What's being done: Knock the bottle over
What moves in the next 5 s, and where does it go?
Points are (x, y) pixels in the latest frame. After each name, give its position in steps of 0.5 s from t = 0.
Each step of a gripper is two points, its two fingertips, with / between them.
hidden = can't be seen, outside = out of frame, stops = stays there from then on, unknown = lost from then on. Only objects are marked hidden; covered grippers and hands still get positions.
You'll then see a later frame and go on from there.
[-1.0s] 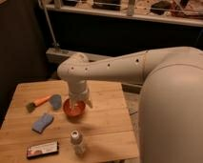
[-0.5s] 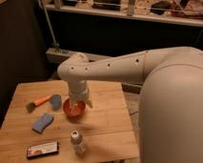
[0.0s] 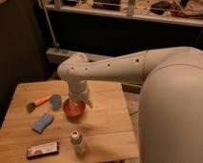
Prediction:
clear plastic bottle: (78, 143) (78, 143) (78, 143) (78, 143) (78, 143) (78, 143) (75, 147) (73, 153) (70, 157) hidden hidden
robot's right gripper: (71, 107)/(91, 105) (71, 107)/(91, 105) (71, 107)/(91, 105) (71, 107)/(91, 105) (71, 111)/(91, 109) (75, 118)/(95, 116) (80, 126)/(85, 125) (78, 135)/(79, 134) (82, 133)/(84, 133) (81, 128)/(87, 126) (72, 130)/(95, 124)

